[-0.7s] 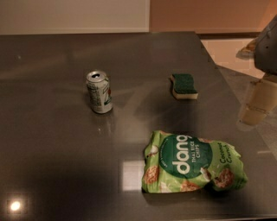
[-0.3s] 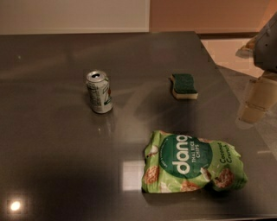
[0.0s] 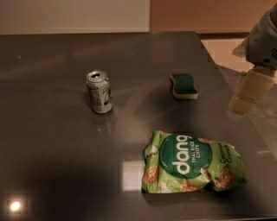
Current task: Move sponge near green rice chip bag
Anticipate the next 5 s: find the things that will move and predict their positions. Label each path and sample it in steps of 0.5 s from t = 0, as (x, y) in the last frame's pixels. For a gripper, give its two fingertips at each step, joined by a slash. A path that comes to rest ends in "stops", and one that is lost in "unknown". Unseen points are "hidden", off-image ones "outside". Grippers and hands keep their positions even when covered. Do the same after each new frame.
green and yellow sponge: (184, 86) (184, 86) (184, 86) (184, 86) (184, 86) (184, 86) (184, 85) (181, 85) (170, 88) (162, 95) (158, 102)
robot gripper: (234, 117)/(234, 53) (213, 108)/(226, 57) (201, 103)/(217, 62) (193, 101)/(210, 66) (187, 100)/(203, 69) (183, 100)/(197, 71) (184, 96)/(194, 76) (184, 94)/(189, 80) (181, 97)/(182, 82) (178, 102)/(174, 87) (177, 108)/(170, 92)

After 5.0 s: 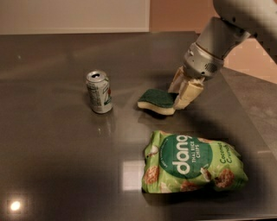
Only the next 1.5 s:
green and yellow sponge: (158, 102) (164, 108) (163, 108) (164, 113)
robot gripper: (177, 108)/(170, 92) (183, 114)/(175, 98) (182, 114)/(174, 98) (186, 122)/(171, 88)

